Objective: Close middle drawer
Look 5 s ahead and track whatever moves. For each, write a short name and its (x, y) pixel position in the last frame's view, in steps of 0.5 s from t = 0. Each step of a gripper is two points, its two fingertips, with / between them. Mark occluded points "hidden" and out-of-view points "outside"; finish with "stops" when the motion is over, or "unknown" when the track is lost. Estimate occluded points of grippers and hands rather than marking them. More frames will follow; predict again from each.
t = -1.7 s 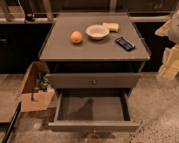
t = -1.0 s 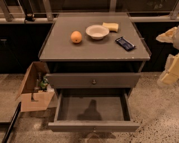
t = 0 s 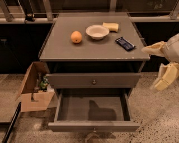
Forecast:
robot gripper: (142, 50)/(151, 90) (140, 60)/(145, 100) (137, 68)/(137, 108) (134, 75)/(130, 111) (132, 80)/(128, 105) (130, 86)/(128, 100) (128, 92)/(128, 94) (126, 97)/(126, 99) (123, 103)/(123, 105) (121, 105)/(121, 108) (120, 109)/(120, 111)

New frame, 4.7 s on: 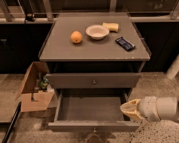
robot gripper: (121, 106)/(121, 109) (120, 110)/(120, 112) (119, 114)/(119, 116) (119, 117)/(119, 119) (119, 118)/(119, 120) (119, 121)/(119, 123) (118, 125)/(118, 127) (117, 127)/(117, 129) (117, 128)/(117, 130) stops

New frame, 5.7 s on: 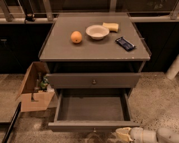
gray drawer with metal knob: (94, 112) (94, 112) (94, 111) (94, 110) (94, 109) (94, 108) (94, 106) (94, 104) (94, 102) (94, 100) (93, 98)
robot gripper: (116, 130)/(116, 132) (116, 129)/(116, 131) (116, 127)/(116, 129) (115, 125)/(115, 127) (114, 124)/(114, 126) (114, 122)/(114, 123) (115, 118)/(114, 120) (115, 114)/(115, 116) (115, 111)/(115, 113) (115, 109)/(115, 111) (114, 103)/(113, 104)

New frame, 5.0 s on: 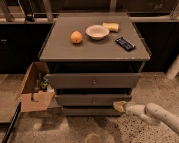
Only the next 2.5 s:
robot gripper: (114, 103)/(113, 104) (113, 99)/(112, 101) (112, 98)/(112, 100) (114, 97)/(109, 105) (116, 97)/(108, 109) (117, 97)/(109, 111)

